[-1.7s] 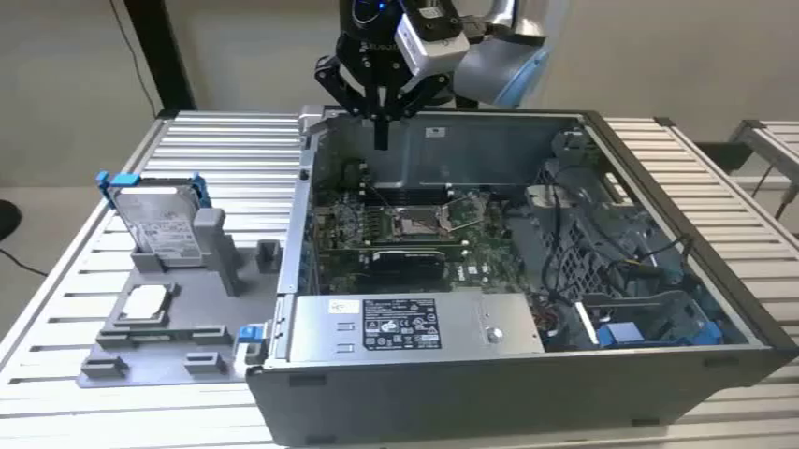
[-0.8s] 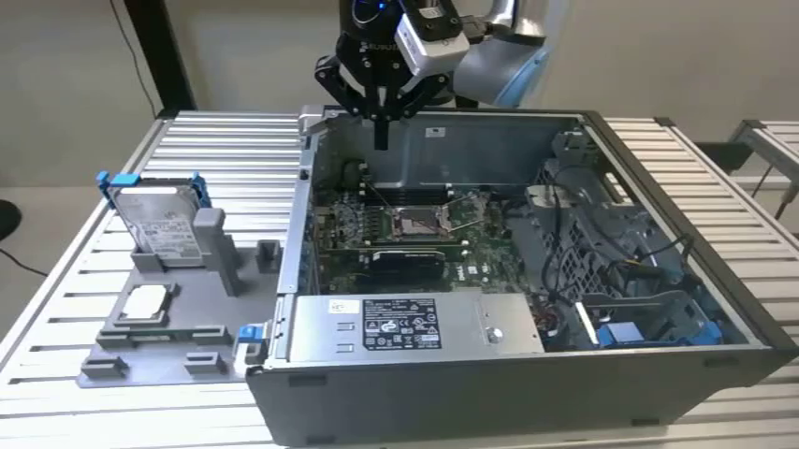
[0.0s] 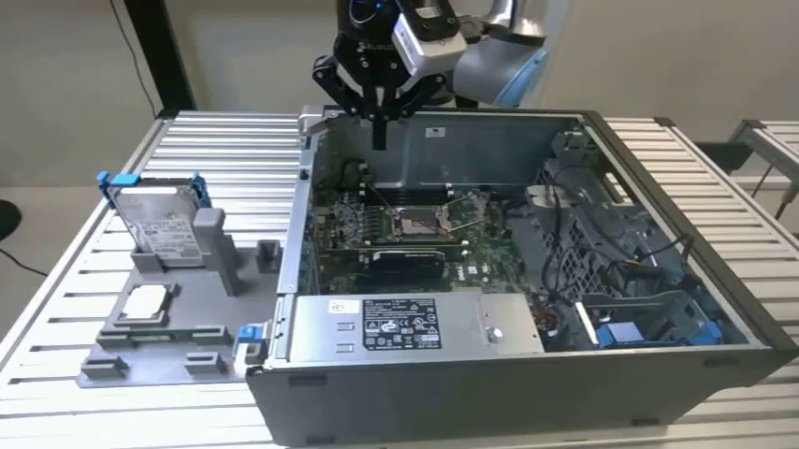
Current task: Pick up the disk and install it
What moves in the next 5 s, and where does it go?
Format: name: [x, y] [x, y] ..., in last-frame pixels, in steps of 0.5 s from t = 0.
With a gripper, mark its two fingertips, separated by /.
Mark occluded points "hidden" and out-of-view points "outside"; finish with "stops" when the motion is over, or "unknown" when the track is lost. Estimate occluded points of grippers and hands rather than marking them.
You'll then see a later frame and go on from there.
gripper: [382, 144]/[382, 144] [378, 144]/[378, 144] [374, 144]/[374, 144] [370, 144]/[370, 144] [366, 144]/[366, 144] [362, 144]/[362, 144] [357, 144]/[357, 144] [351, 144]/[351, 144] [342, 144]/[342, 144] [331, 144]/[331, 144] [324, 144]/[324, 144]

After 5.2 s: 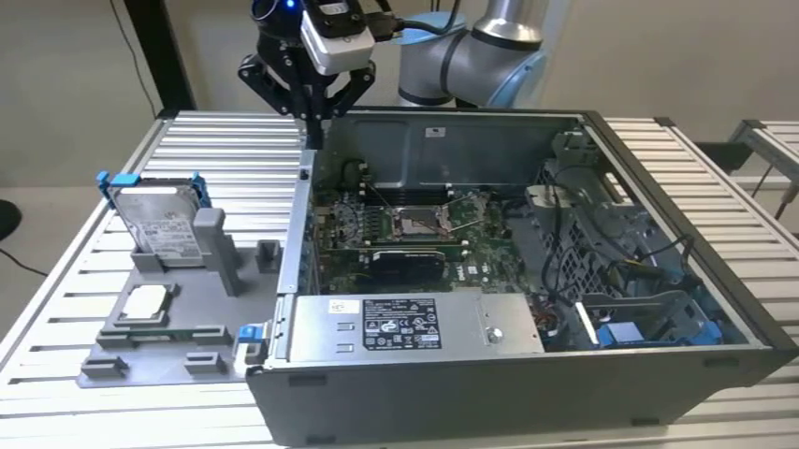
gripper: [321, 144]/[321, 144] [316, 144]/[316, 144] [312, 144]/[312, 144] [310, 144]/[310, 144] [309, 145]/[309, 145] [308, 145]/[308, 145] [306, 144]/[306, 144] stops

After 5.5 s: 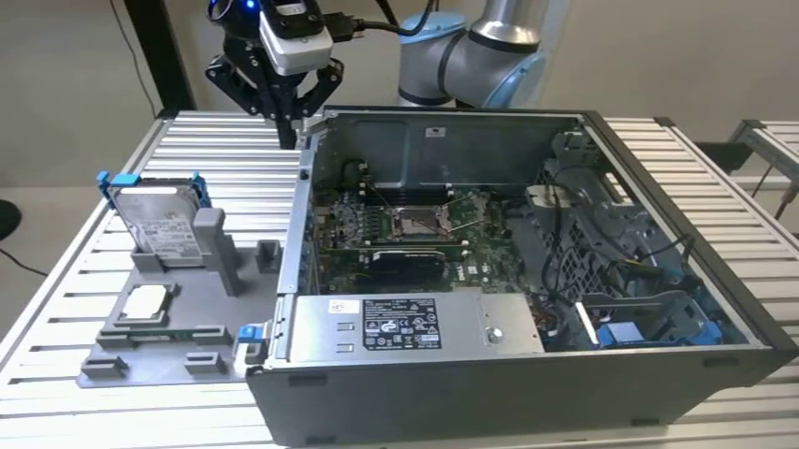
gripper: [293, 144]/[293, 144] [284, 143]/[284, 143] [276, 143]/[276, 143] [271, 142]/[271, 142] [265, 142]/[265, 142] [259, 142]/[259, 142] [253, 141]/[253, 141] [245, 141]/[245, 141] [235, 142]/[235, 142] [224, 141]/[224, 141] [214, 140]/[214, 140]

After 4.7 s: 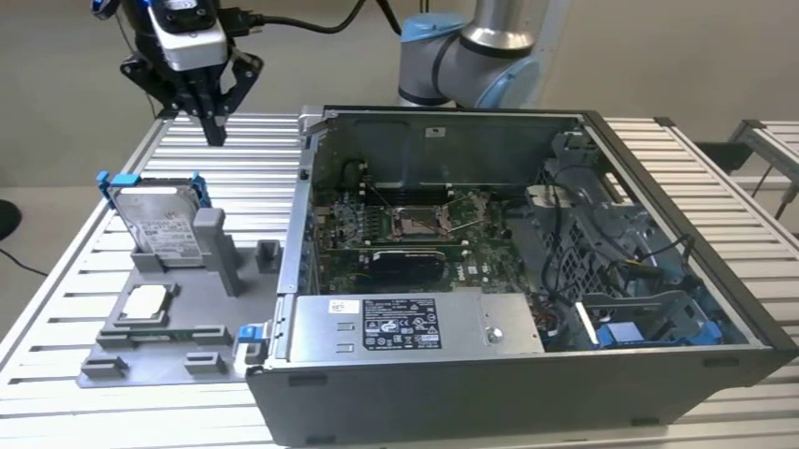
gripper: [220, 140]/[220, 140] [211, 140]/[211, 140] [201, 140]/[201, 140] [192, 140]/[192, 140] [182, 140]/[182, 140] [173, 140]/[173, 140] [163, 139]/[163, 139] [152, 139]/[152, 139] [143, 140]/[143, 140] [135, 140]/[135, 140] [127, 141]/[127, 141]

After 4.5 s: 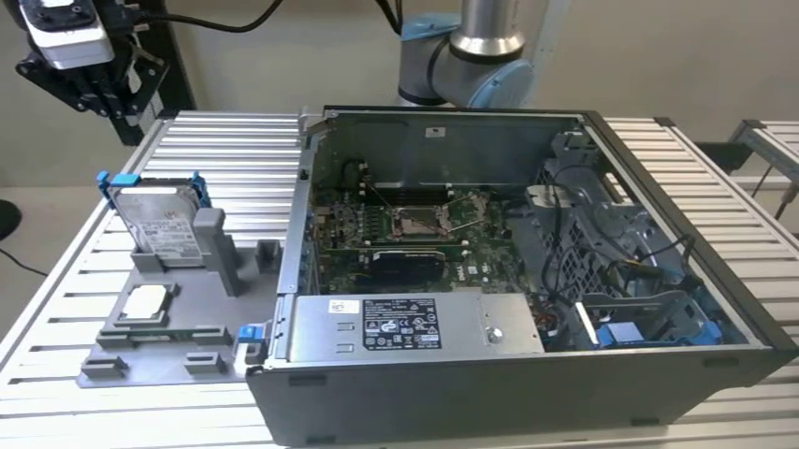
gripper: [135, 140]/[135, 140] [127, 141]/[127, 141] [123, 142]/[123, 142] [119, 143]/[119, 143] [116, 144]/[116, 144] stops

